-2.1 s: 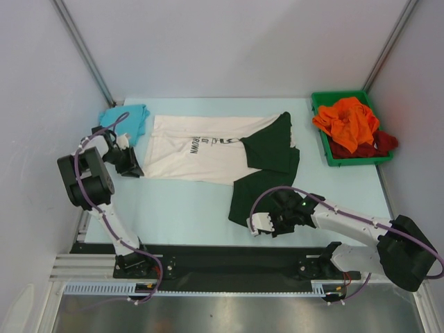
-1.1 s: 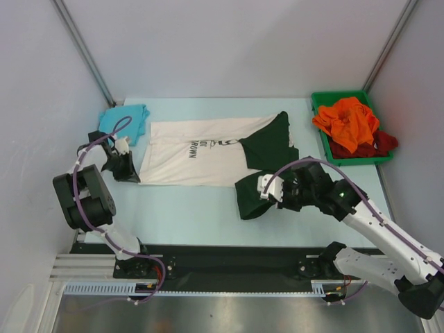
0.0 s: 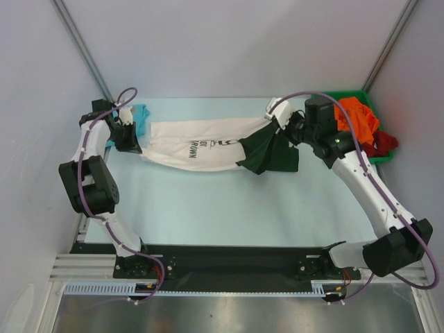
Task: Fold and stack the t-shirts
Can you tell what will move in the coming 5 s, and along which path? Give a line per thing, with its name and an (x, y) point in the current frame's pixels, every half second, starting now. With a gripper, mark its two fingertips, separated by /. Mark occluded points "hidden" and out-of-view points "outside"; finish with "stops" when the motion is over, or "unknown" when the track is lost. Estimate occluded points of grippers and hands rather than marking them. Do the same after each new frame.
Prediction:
robot's left gripper: (142, 152)/(142, 152) (143, 144)/(143, 144) (147, 142)/(147, 142) (149, 134)/(149, 134) (146, 134)/(146, 134) (143, 130)/(154, 132) (151, 144)/(160, 146) (153, 151)/(161, 153) stops
robot's right gripper: (282, 128)/(282, 128) (286, 113)/(286, 113) (285, 103)/(285, 103) (281, 94)/(281, 94) (279, 96)/(279, 96) (278, 100)/(286, 93) (269, 127)/(274, 119) (263, 140)/(268, 132) (264, 140)/(268, 133) (265, 135)/(265, 135) (250, 112)/(250, 112)

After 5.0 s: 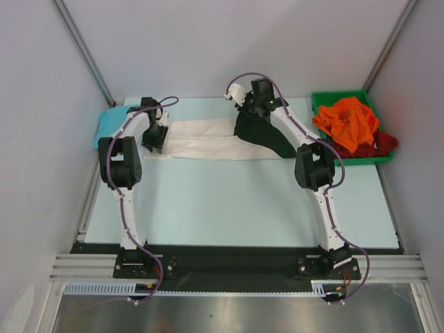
cream and dark green t-shirt: (223, 137) (223, 137) (223, 137) (223, 137) (223, 138) (225, 146) (225, 155) (226, 161) (231, 166) (236, 168) (236, 169)
robot's left gripper: (153, 152)/(161, 153) (153, 149)/(162, 152) (152, 156)/(159, 164) (154, 151)/(159, 159) (154, 160)/(154, 160) (157, 191)/(157, 191) (174, 212)/(174, 212) (182, 223)/(182, 223) (213, 227)/(213, 227) (243, 233)/(243, 233) (265, 202)/(266, 213)
robot's right gripper: (248, 111)/(249, 109) (263, 121)/(269, 113) (267, 129)/(273, 122) (266, 133)/(272, 126) (266, 133)/(272, 126) (275, 132)/(284, 125) (274, 131)/(283, 126) (276, 129)/(276, 129) (267, 116)/(267, 116) (254, 108)/(254, 108) (255, 86)/(274, 80)

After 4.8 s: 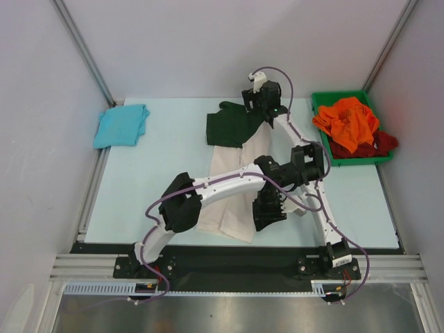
cream and dark green t-shirt: (236, 169) (236, 169) (236, 169) (236, 169) (236, 169) (236, 168) (237, 158) (239, 148) (240, 143) stops
robot's left gripper: (258, 225)/(259, 231) (231, 155)/(237, 163) (191, 197)/(201, 199) (195, 215)/(205, 213) (197, 218)/(202, 217) (200, 221)/(200, 221) (201, 199)/(201, 199) (204, 166)/(204, 166) (212, 146)/(212, 146) (202, 137)/(216, 135) (199, 170)/(210, 165)
robot's right gripper: (246, 102)/(261, 95) (273, 75)/(295, 70) (261, 193)/(276, 198) (246, 227)/(260, 233) (241, 231)/(252, 235) (246, 231)/(246, 231) (254, 211)/(254, 211) (258, 182)/(258, 182) (261, 164)/(261, 164) (265, 151)/(275, 154) (262, 181)/(271, 186)

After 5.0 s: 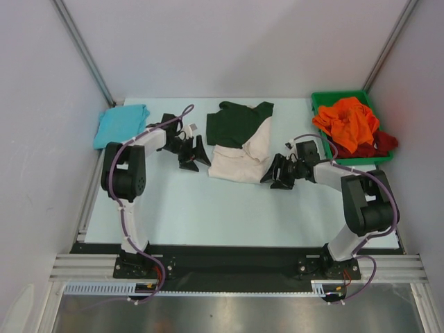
robot's left gripper: (199, 170)/(211, 165) (209, 174)/(217, 169) (211, 175)/(219, 170) (211, 176)/(218, 172) (209, 179)/(216, 175) (212, 178)/(212, 178) (210, 161)/(210, 161) (207, 156)/(207, 156) (207, 156)/(207, 156) (217, 125)/(217, 125) (202, 115)/(215, 116)
robot's right gripper: (261, 181)/(271, 186) (256, 174)/(263, 179) (256, 176)/(263, 181) (257, 179)/(262, 182) (258, 179)/(261, 182) (259, 180)/(259, 180) (265, 167)/(265, 167) (266, 150)/(266, 150) (266, 166)/(266, 166) (268, 135)/(268, 135) (267, 126)/(275, 128)

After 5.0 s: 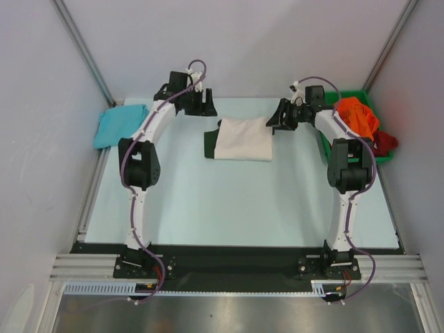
cream and dark green t-shirt: (241, 139) (241, 139) (241, 139) (241, 140) (242, 140) (231, 141) (186, 141) (159, 133) (144, 125) (132, 121) (125, 121)
robot's left gripper: (203, 114)/(216, 114) (194, 141)/(206, 137) (200, 143)/(211, 139) (211, 142)/(220, 137) (228, 146)/(232, 143) (222, 146)/(222, 146) (162, 146)/(162, 146) (138, 125)/(138, 125) (122, 117)/(122, 117) (112, 110)/(112, 110) (104, 106)/(104, 106)
robot's right gripper: (267, 125)/(274, 128) (264, 130)/(271, 132) (260, 130)/(266, 132) (259, 136)/(265, 139) (261, 137)/(267, 140) (268, 133)/(274, 135) (282, 117)/(289, 119) (280, 116)/(286, 119) (278, 116)/(284, 118) (277, 118)/(283, 120) (276, 119)/(282, 121)

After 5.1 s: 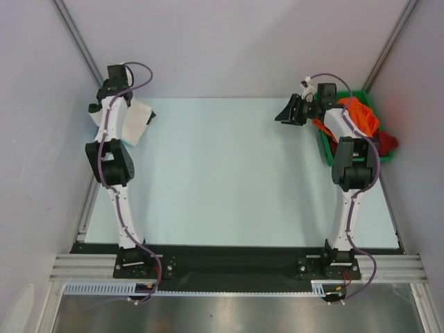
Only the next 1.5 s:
robot's left gripper: (103, 106)/(103, 106) (102, 109)/(102, 109) (93, 94)/(113, 102) (163, 88)/(185, 94)
robot's right gripper: (275, 120)/(281, 122) (276, 122)/(282, 125) (276, 121)/(285, 123) (271, 109)/(289, 112)

